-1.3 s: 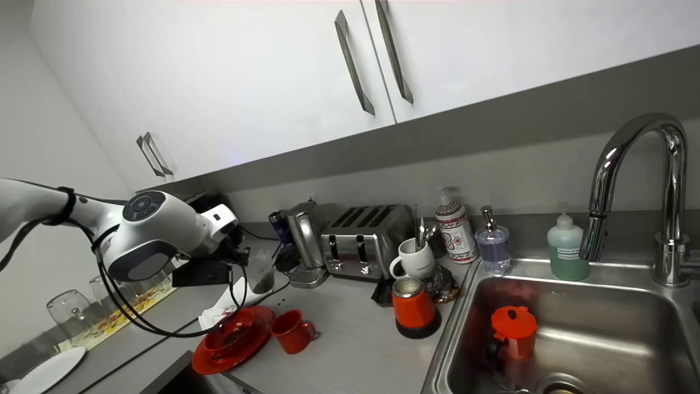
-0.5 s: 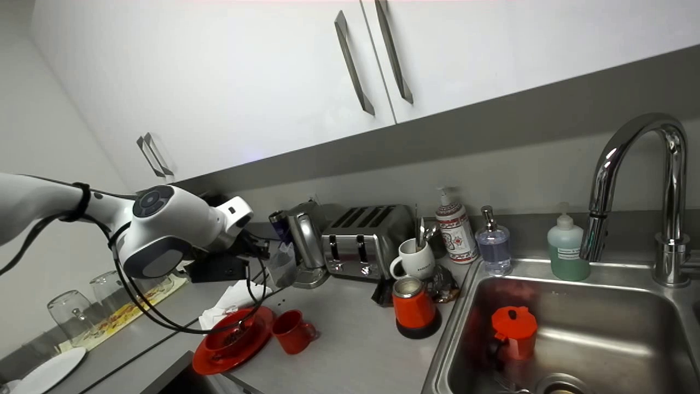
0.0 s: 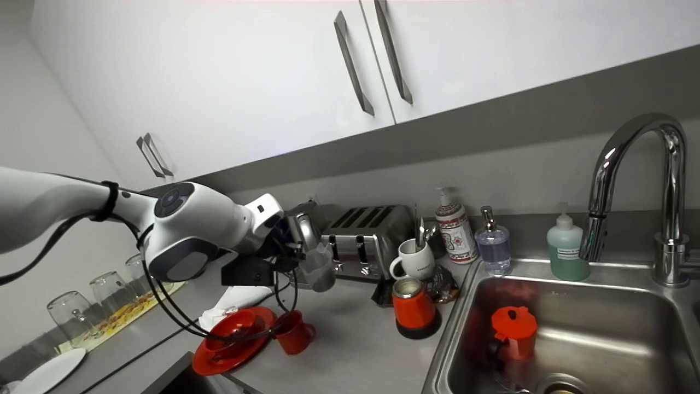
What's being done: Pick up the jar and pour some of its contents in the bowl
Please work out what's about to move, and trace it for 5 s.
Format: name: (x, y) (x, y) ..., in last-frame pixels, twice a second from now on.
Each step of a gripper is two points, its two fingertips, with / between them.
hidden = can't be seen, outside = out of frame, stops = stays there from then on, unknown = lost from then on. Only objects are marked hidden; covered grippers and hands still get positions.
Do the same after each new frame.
clear plastic measuring cup: (317, 268) (343, 294) (354, 317) (356, 329) (351, 337) stops
gripper: (303, 257)/(302, 257) (331, 283)/(330, 283) (342, 304)/(341, 304) (340, 309)/(339, 309) (336, 319)/(334, 319) (338, 323)/(336, 323) (338, 324)/(336, 324) (344, 325)/(329, 325) (344, 319)/(318, 319) (332, 280)/(306, 281) (301, 279)/(274, 275)

